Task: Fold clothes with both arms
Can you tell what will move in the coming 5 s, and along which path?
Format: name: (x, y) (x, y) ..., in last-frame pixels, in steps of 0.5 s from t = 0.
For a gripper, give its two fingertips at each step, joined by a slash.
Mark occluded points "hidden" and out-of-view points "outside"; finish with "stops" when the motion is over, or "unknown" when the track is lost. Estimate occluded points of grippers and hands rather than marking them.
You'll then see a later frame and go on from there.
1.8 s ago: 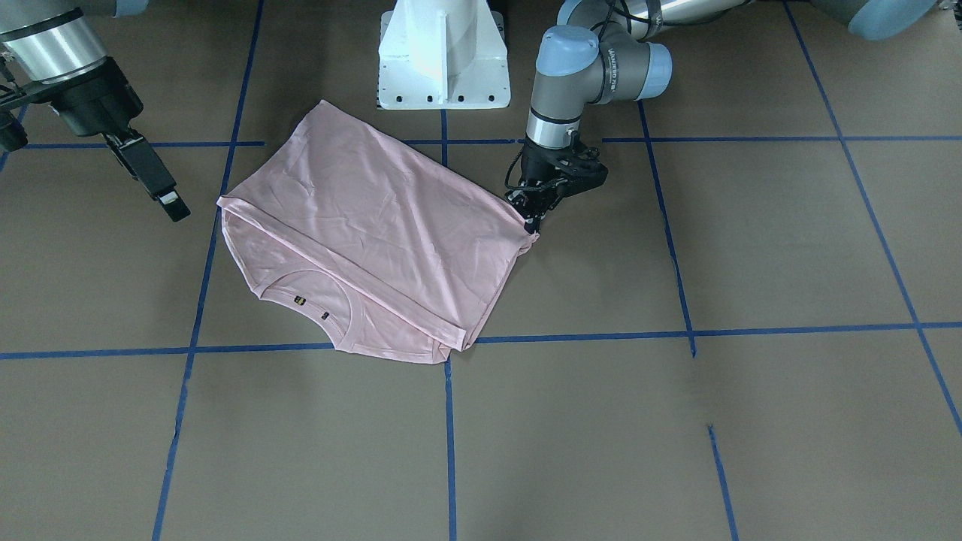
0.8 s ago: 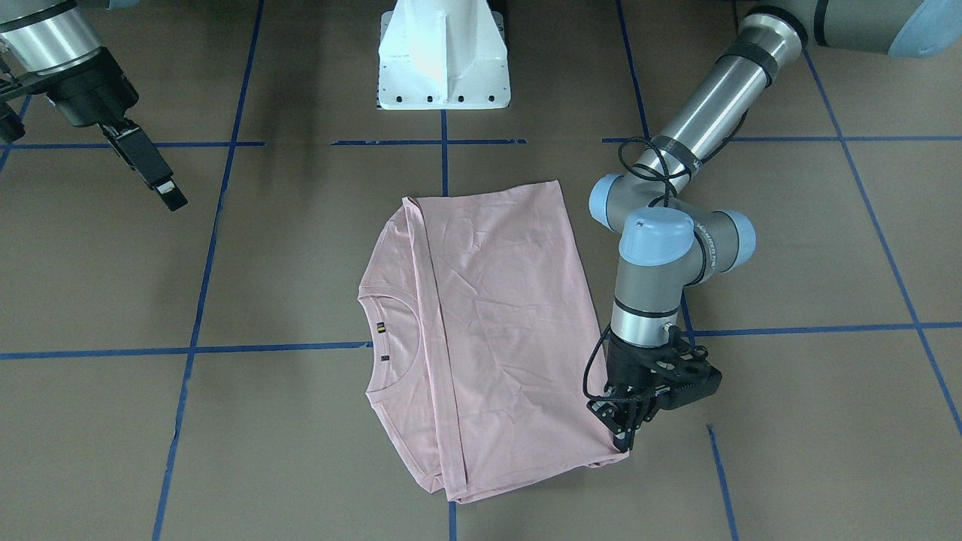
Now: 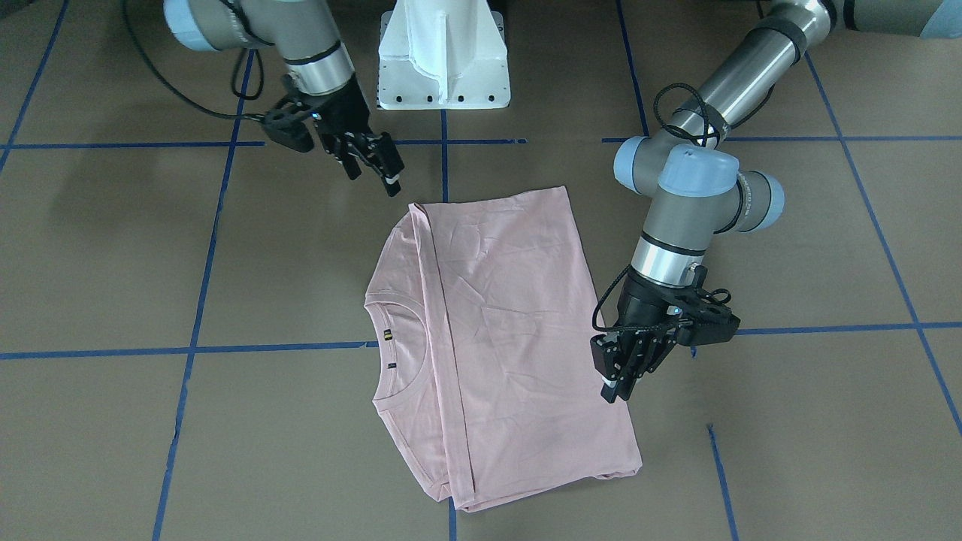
robot's left gripper: (621, 400)/(608, 403) (609, 385)/(596, 387) (603, 381)/(590, 384) (603, 381)/(590, 383) (602, 381)/(589, 383) (602, 380)/(589, 383) (601, 380)/(588, 382) (598, 378)/(585, 380) (593, 374)/(580, 376) stops
robot's right gripper: (394, 194)/(358, 179) (433, 206)/(399, 191) (440, 220)/(408, 204) (434, 226)/(405, 212) (430, 230)/(402, 216) (426, 229)/(404, 218) (418, 223)/(418, 222) (418, 222)/(418, 222) (423, 227)/(410, 221) (427, 231)/(402, 219) (424, 233)/(403, 222)

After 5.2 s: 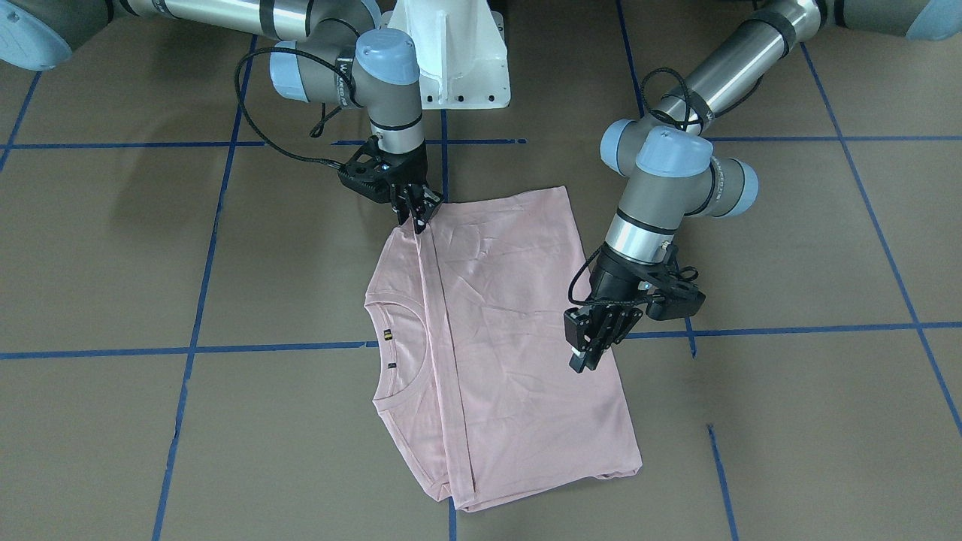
pink T-shirt: (498, 349) (498, 349) (493, 342) (477, 319) (465, 302) (462, 297) stops
robot's left gripper: (587, 369)/(575, 372) (585, 367)/(573, 369) (569, 348)/(557, 350) (545, 234)/(534, 236) (536, 172)/(522, 177) (548, 167)/(534, 173) (547, 163)/(535, 168) (537, 157)/(529, 160) stops
robot's right gripper: (421, 232)/(406, 225) (416, 227)/(416, 227) (411, 220)/(410, 220) (393, 183)/(393, 182) (390, 171)/(389, 170) stops

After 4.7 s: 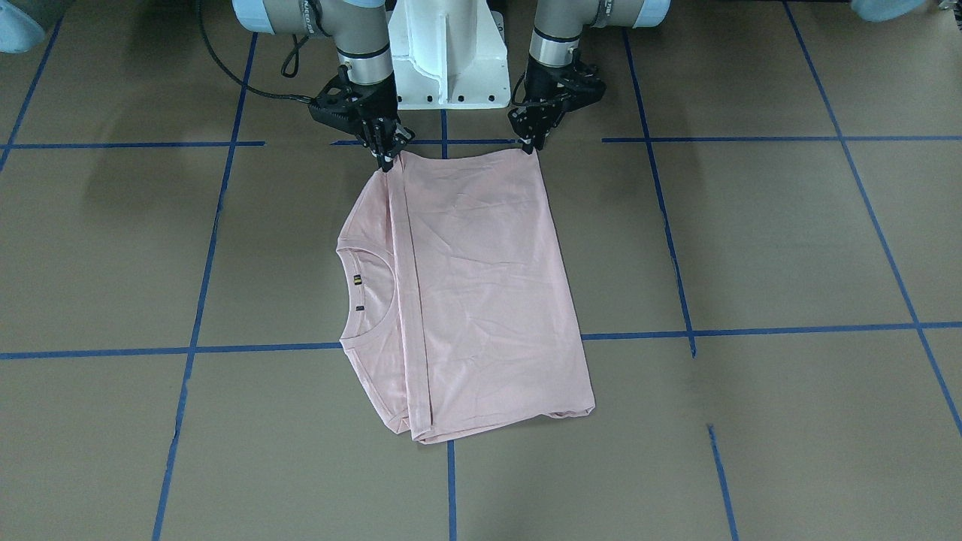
pink T-shirt: (461, 295) (461, 295) (461, 295) (459, 279) (452, 253) (443, 225) (448, 252) (453, 281) (446, 294) (439, 307) (439, 308)
robot's left gripper: (536, 152)/(527, 155) (536, 152)/(528, 156) (532, 153)/(532, 154) (526, 133)/(526, 133) (527, 76)/(527, 76) (536, 91)/(535, 91) (557, 172)/(557, 172) (570, 242)/(569, 242) (604, 355)/(599, 356) (643, 369)/(618, 374) (672, 331)/(646, 332)
robot's right gripper: (387, 171)/(387, 170) (388, 170)/(387, 170) (388, 170)/(387, 170) (388, 164)/(388, 163) (369, 111)/(368, 111) (360, 126)/(359, 126) (373, 203)/(372, 203) (394, 277)/(393, 277) (391, 377)/(389, 376) (384, 426)/(349, 408) (280, 417)/(227, 396)

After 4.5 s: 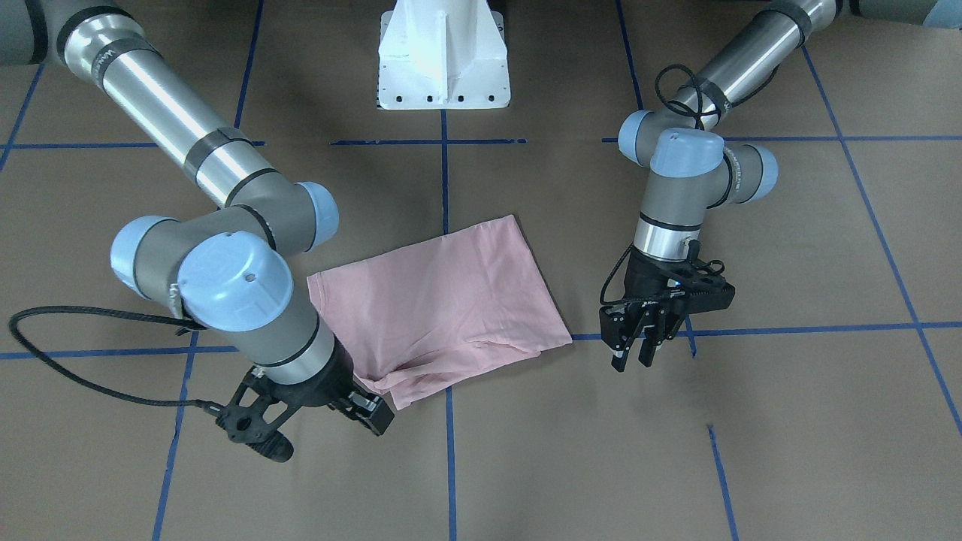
robot's left gripper: (643, 368)/(618, 372) (676, 330)/(650, 330) (849, 315)/(817, 308) outside/(936, 271) outside outside outside/(960, 169) outside outside stops
robot's right gripper: (382, 427)/(345, 407) (271, 416)/(218, 395) (57, 375)/outside outside outside outside outside outside outside outside outside

